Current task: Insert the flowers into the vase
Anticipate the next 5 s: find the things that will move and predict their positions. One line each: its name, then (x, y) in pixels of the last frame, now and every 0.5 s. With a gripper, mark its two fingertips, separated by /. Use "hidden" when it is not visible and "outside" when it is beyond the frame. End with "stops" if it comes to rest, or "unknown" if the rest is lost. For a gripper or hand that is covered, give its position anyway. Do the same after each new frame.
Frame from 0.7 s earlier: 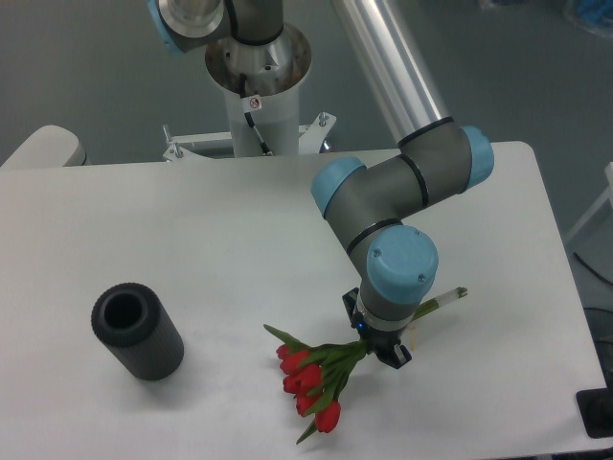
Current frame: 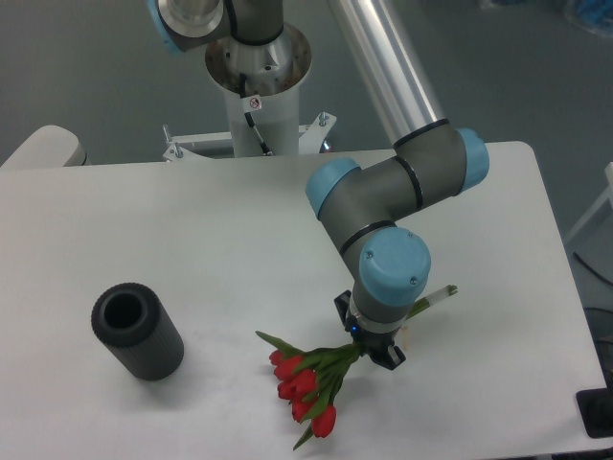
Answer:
red tulip bouquet: (336, 366) (300, 388) (247, 403) (182, 411) (129, 390) (85, 345) (60, 317) (42, 295) (39, 296) (33, 299) (35, 302)
gripper: (364, 346)/(363, 345) (332, 356)/(332, 356) (289, 381)/(289, 381) (221, 395)/(221, 395) (170, 384)/(170, 384) (119, 338)/(119, 338) (80, 317)/(79, 316) (68, 296)/(68, 296) (65, 298)/(65, 298) (59, 300)/(59, 299) (48, 301)/(48, 300)

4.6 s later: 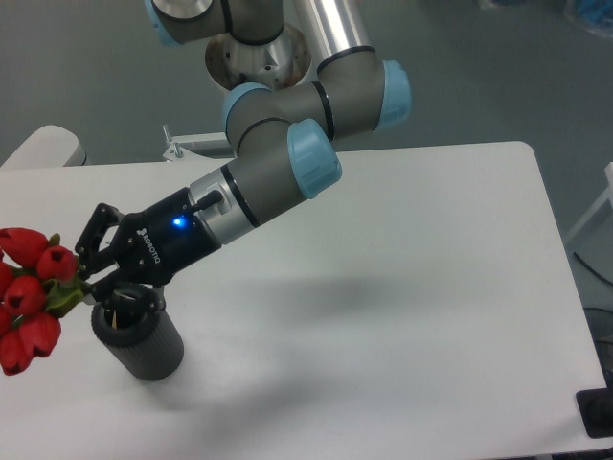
red tulip bouquet: (32, 299) (36, 303) (40, 308) (44, 312) (80, 312) (116, 312) (108, 309) stops
gripper: (58, 300)/(58, 299) (45, 300)/(45, 300) (50, 312)/(49, 311) (74, 317)/(71, 310) (106, 328)/(96, 303) (143, 342)/(118, 287) (167, 341)/(137, 283) (260, 344)/(220, 292) (355, 354)/(306, 308) (406, 361)/(352, 325) (411, 361)/(360, 327)

